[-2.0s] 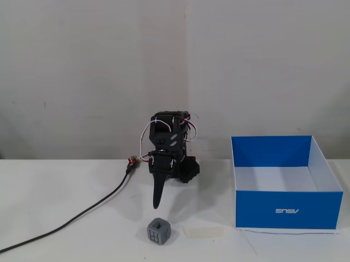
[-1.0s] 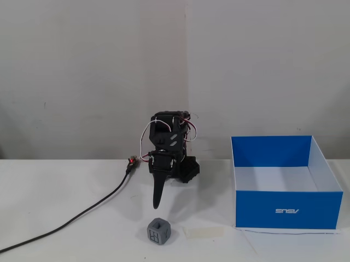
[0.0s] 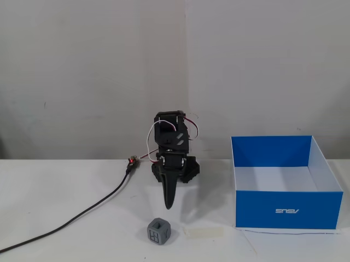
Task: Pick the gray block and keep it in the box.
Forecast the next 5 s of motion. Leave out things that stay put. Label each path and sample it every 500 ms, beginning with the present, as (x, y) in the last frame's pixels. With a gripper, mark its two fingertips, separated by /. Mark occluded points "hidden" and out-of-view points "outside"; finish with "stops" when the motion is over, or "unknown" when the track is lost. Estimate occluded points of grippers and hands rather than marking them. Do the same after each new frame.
gray block: (159, 231) (159, 231) (159, 231) (159, 231) (159, 231) (159, 231) (159, 231) (159, 233) (168, 223) (196, 195) (247, 157)
gripper: (170, 210)/(170, 210) (171, 202)/(171, 202) (172, 202)/(172, 202) (161, 208)/(157, 210) (164, 214)/(152, 223) (164, 223)/(151, 234) (164, 230)/(153, 239) (163, 234)/(155, 242) (167, 227)/(160, 233) (197, 200)/(196, 204) (244, 165)/(251, 164)

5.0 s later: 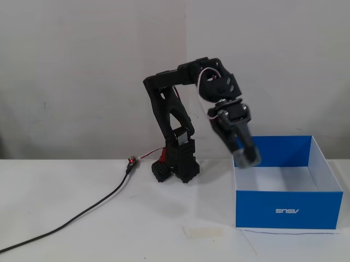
gray block: (247, 157) (264, 156) hidden hidden hidden hidden hidden hidden hidden hidden hidden
gripper: (244, 165)/(251, 164) (260, 161)/(270, 160) (272, 157)/(287, 153) (265, 166)/(275, 164) (223, 176)/(224, 176) (172, 186)/(172, 186) (150, 199)/(150, 199) (153, 209)/(153, 209) stops

